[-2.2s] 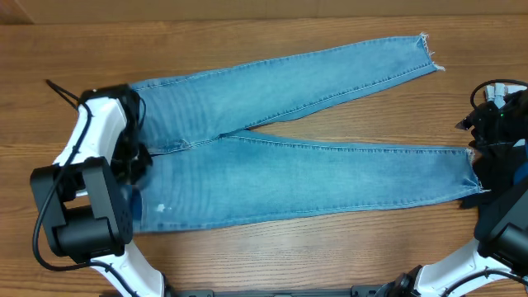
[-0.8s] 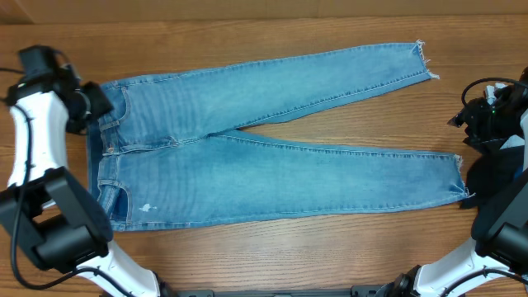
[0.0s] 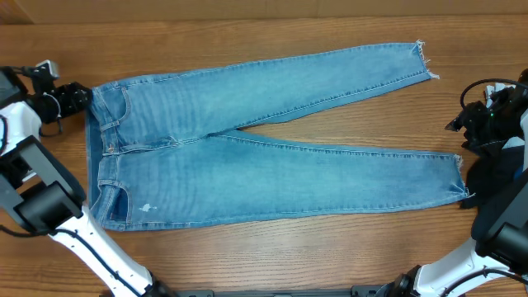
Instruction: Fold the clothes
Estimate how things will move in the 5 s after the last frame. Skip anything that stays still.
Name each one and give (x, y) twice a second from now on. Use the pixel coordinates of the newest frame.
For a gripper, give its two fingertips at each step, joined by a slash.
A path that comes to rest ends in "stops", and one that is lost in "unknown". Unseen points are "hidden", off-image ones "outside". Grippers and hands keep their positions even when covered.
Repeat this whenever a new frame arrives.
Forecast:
blue jeans with frayed hems: (254, 146) (254, 147) (255, 150) (260, 148) (265, 139) (273, 138) (284, 148) (287, 159) (279, 169) stops
robot's left gripper: (69, 100)/(90, 91) (106, 98)/(107, 97) (114, 106)/(116, 105) (132, 108)/(133, 107) (132, 109)/(133, 108) (102, 84)/(104, 84) (101, 112)/(103, 111) (129, 145)/(131, 144) (130, 150)/(133, 149) (132, 141)/(135, 140) (113, 145)/(116, 145)
robot's right gripper: (458, 148)/(484, 159) (463, 145)/(477, 151) (415, 58)/(444, 66) (398, 51)/(433, 55) (415, 63)/(415, 63) (503, 57)/(503, 57) (526, 106)/(526, 106) (526, 101)/outside (450, 91)/(470, 93) (304, 123)/(305, 103) (276, 136)/(272, 116)

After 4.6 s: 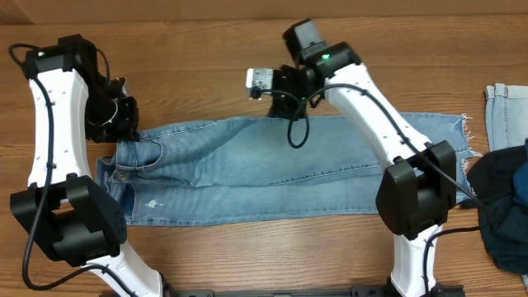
blue jeans with frayed hems: (279, 169) (277, 170) (276, 172) (271, 176) (267, 172) (267, 172) (267, 172) (267, 172) (267, 172) (269, 172) (289, 186)
robot's left gripper: (136, 140)/(139, 139) (110, 146)/(113, 145) (106, 144)/(120, 140) (111, 122)/(131, 114) (137, 70)/(155, 61) (197, 91)/(221, 99) (159, 84)/(187, 102) (164, 98)/(192, 111) (182, 107)/(184, 108) (171, 116)/(173, 116) (161, 194)/(164, 194)
robot's right gripper: (289, 119)/(288, 98) (273, 135)/(271, 122) (293, 131)/(293, 131) (315, 169)/(315, 168) (323, 161)/(324, 161) (319, 159)/(319, 159) (318, 158)/(318, 158) (318, 159)/(318, 159) (318, 159)/(318, 158) (315, 154)/(315, 154) (332, 161)/(332, 161)

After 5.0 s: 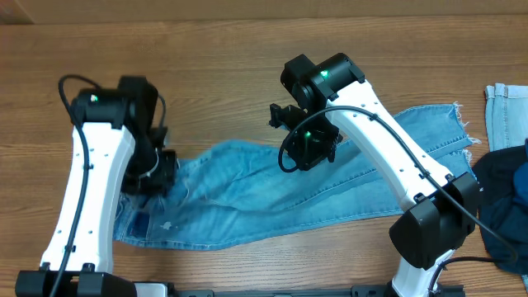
blue jeans with frayed hems: (289, 186) (294, 191) (291, 189) (286, 185) (280, 176) (273, 166) (272, 149) (275, 146) stops
robot's left gripper: (161, 194)/(164, 194) (159, 223)/(161, 222) (146, 195)/(149, 194) (148, 181)/(151, 180) (142, 130)/(144, 129) (124, 138)/(125, 137) (123, 84)/(125, 83) (113, 103)/(151, 91) (116, 149)/(158, 135) (123, 176)/(165, 160) (119, 211)/(159, 192)
robot's right gripper: (332, 161)/(332, 161) (321, 131)/(325, 128) (395, 143)/(396, 143) (379, 163)/(380, 163) (408, 141)/(408, 141) (398, 107)/(399, 107) (399, 82)/(407, 85) (430, 94)/(471, 104) (504, 144)/outside (470, 191)/(515, 225) (454, 207)/(487, 243)

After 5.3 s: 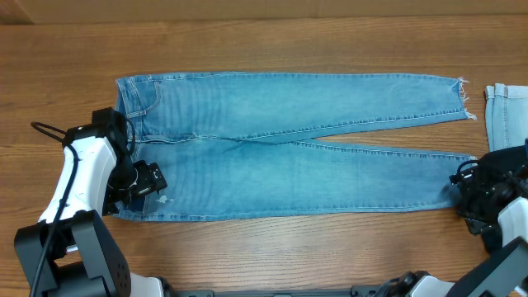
blue jeans with frayed hems: (276, 146) (276, 146) (275, 147) (274, 148) (271, 148) (260, 145) (259, 136) (260, 127) (260, 122) (259, 117) (259, 114)
robot's left gripper: (118, 212)/(159, 192) (116, 214)/(153, 194) (117, 236)/(144, 211) (132, 219)/(138, 212) (135, 218)/(135, 218) (93, 217)/(93, 217) (88, 164)/(88, 164) (97, 131)/(97, 131) (103, 111)/(103, 111) (104, 102)/(104, 102) (105, 101)/(108, 98)
robot's right gripper: (459, 204)/(486, 238) (458, 227)/(458, 227) (459, 225)/(459, 225) (459, 225)/(459, 225) (465, 223)/(465, 223) (473, 214)/(473, 214) (473, 166)/(473, 166) (462, 130)/(462, 130) (452, 108)/(452, 108) (447, 100)/(447, 100) (427, 83)/(458, 104)

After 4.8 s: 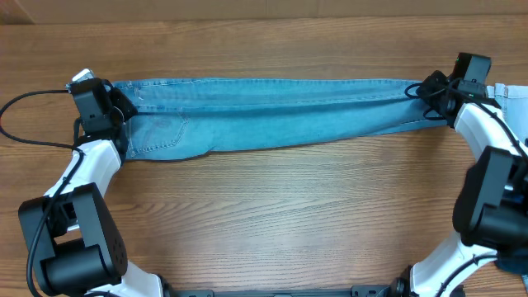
robot's left gripper: (109, 100)/(109, 100) (99, 108)/(131, 88) (125, 112)/(166, 108) (144, 103)/(150, 103) (146, 89)/(156, 86) (148, 116)/(158, 114) stops
robot's right gripper: (441, 100)/(443, 101) (415, 98)/(454, 111) (412, 134)/(445, 141) (415, 143)/(437, 148) (414, 147)/(439, 151) (433, 104)/(466, 111) (428, 106)/(460, 106) (432, 118)/(433, 118) (467, 123)/(490, 125) (411, 100)/(440, 98) (415, 91)/(437, 103)

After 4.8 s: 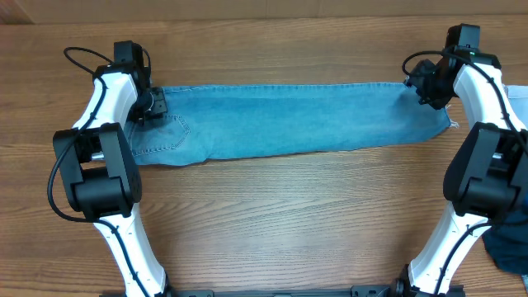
blue jeans with frayed hems: (262, 122) (262, 122) (262, 122) (262, 122) (264, 117) (266, 116) (266, 116) (266, 135) stops
robot's left gripper: (150, 118)/(158, 116) (150, 118)/(158, 116) (150, 118)/(158, 116) (150, 118)/(158, 116) (153, 104)/(156, 103) (168, 101)/(170, 101) (196, 121)/(201, 121) (167, 162)/(175, 162) (161, 134)/(167, 133) stops
robot's right gripper: (418, 94)/(441, 103) (412, 101)/(427, 109) (415, 104)/(423, 108) (414, 103)/(421, 107) (426, 78)/(426, 78) (429, 76)/(445, 82) (425, 108)/(454, 110) (435, 158)/(467, 152) (467, 127)/(511, 130) (448, 143)/(477, 145) (448, 147)/(470, 148)

